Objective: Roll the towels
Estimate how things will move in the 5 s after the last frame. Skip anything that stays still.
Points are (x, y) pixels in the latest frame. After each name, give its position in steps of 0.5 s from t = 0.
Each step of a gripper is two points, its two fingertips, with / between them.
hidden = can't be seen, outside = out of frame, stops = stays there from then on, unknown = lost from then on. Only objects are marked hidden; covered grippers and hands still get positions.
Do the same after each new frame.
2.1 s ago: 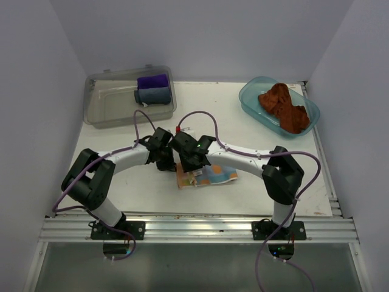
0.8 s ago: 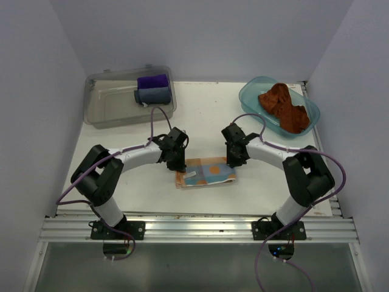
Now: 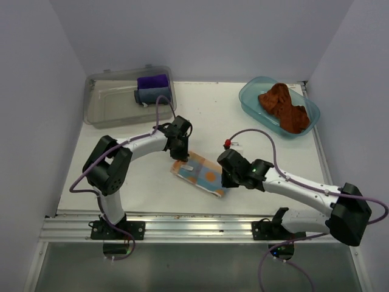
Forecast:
robot's left gripper: (185, 160)/(187, 160) (184, 160)/(186, 160) (181, 149)/(184, 149) (179, 168)/(181, 168) (186, 154)/(190, 154) (189, 176)/(193, 176) (199, 197)/(203, 198) (198, 198)/(201, 198) (192, 187)/(195, 187) (184, 194)/(192, 195) (190, 195)/(192, 196)
robot's right gripper: (223, 182)/(223, 182) (222, 187)/(222, 187) (228, 168)/(229, 168) (231, 174)/(231, 174) (228, 187)/(228, 187) (221, 186)/(221, 186) (221, 188)/(221, 188) (221, 193)/(221, 193) (216, 190)/(216, 190) (216, 197)/(223, 198) (216, 198)/(218, 198)

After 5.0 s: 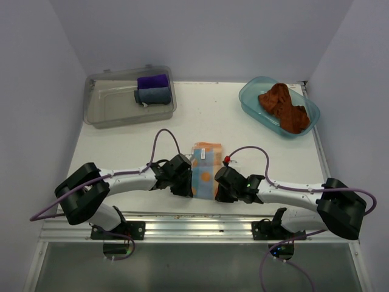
orange and blue patterned towel: (207, 171) (207, 169) (206, 168) (205, 169) (204, 171) (202, 172) (202, 171) (201, 170) (200, 171) (199, 173) (198, 175)
robot's left gripper: (190, 195)/(192, 196) (192, 192)/(192, 192) (191, 186)/(191, 186) (190, 189)/(190, 189) (186, 196)/(186, 196) (186, 195)/(186, 195) (183, 191)/(183, 191) (182, 192)/(182, 192) (181, 192)/(181, 192) (168, 183)/(177, 181) (166, 185)/(175, 183)
robot's right gripper: (216, 198)/(218, 198) (218, 195)/(218, 195) (217, 190)/(218, 190) (211, 186)/(217, 184) (212, 189)/(218, 187) (209, 197)/(215, 195) (195, 198)/(204, 188) (195, 197)/(200, 189) (197, 192)/(198, 191) (192, 196)/(192, 196) (188, 193)/(188, 193)

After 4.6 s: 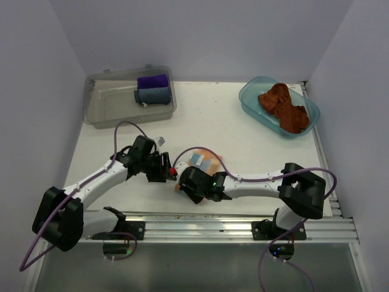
robot's left gripper: (167, 181)/(176, 179) (168, 186)/(175, 184) (173, 185)/(178, 184) (174, 186)/(179, 184) (174, 187)/(179, 185) (174, 186)/(179, 184) (175, 182)/(180, 180) (178, 180)/(182, 179) stops
robot's right gripper: (190, 195)/(190, 195) (186, 194)/(186, 194) (182, 194)/(183, 194) (183, 193)/(184, 193) (186, 185)/(189, 184) (188, 196)/(189, 196) (193, 190)/(194, 190) (194, 190)/(194, 190) (189, 193)/(196, 187) (188, 196)/(194, 187) (191, 188)/(192, 188)

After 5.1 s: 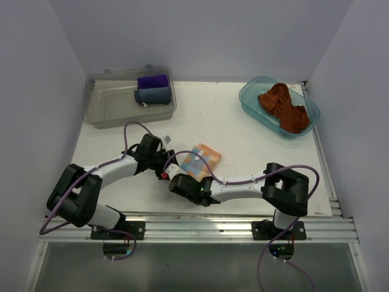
orange and blue patterned towel: (196, 168) (191, 172) (190, 174) (191, 176) (191, 177) (191, 177) (190, 177) (190, 175) (189, 174) (188, 174) (188, 177)
robot's left gripper: (176, 178)/(184, 175) (165, 171)/(179, 166) (160, 166)/(172, 161) (156, 182)/(169, 176) (159, 185)/(171, 179) (165, 186)/(172, 181) (168, 184)/(169, 184) (167, 184)/(168, 184) (167, 184)/(168, 183) (161, 183)/(171, 175) (159, 184)/(171, 176)
robot's right gripper: (191, 188)/(191, 188) (182, 188)/(182, 188) (183, 193)/(183, 193) (183, 192)/(183, 192) (181, 194)/(181, 194) (181, 193)/(181, 193) (180, 190)/(187, 186) (175, 199)/(182, 188) (177, 193)/(179, 189) (177, 190)/(178, 189) (175, 189)/(175, 189)

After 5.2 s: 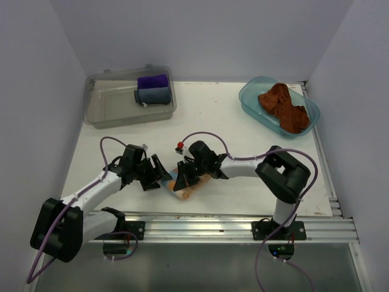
robot's left gripper: (160, 185)/(171, 178) (164, 185)/(169, 182) (166, 183)/(169, 180) (165, 184)/(168, 182) (164, 185)/(169, 181) (161, 181)/(173, 172) (161, 183)/(173, 175) (165, 185)/(175, 178) (171, 184)/(174, 182) (170, 184)/(172, 182) (168, 187)/(170, 186)
robot's right gripper: (175, 190)/(175, 189) (174, 192)/(174, 192) (170, 190)/(181, 185) (171, 201)/(178, 191) (177, 196)/(181, 190) (182, 191)/(183, 190) (178, 192)/(179, 191) (177, 196)/(177, 195) (178, 194)/(187, 190) (202, 185)/(204, 184) (196, 175)/(197, 175)

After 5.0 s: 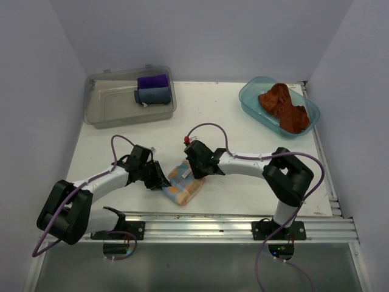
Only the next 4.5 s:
orange and blue patterned towel: (184, 183) (185, 184) (187, 183) (191, 182) (193, 184) (191, 188) (190, 190) (190, 191) (188, 188) (184, 184)
robot's left gripper: (168, 187)/(170, 186) (168, 187)/(170, 186) (168, 187)/(170, 186) (164, 187)/(175, 181) (163, 185)/(175, 178) (165, 187)/(177, 180) (172, 187)/(176, 185) stops
robot's right gripper: (196, 175)/(197, 174) (187, 180)/(196, 174) (170, 201)/(177, 190) (177, 195)/(177, 194) (182, 195)/(182, 194) (179, 194)/(179, 194) (176, 198)/(181, 197) (195, 184)/(205, 180) (205, 190)/(206, 189) (198, 175)/(198, 175)

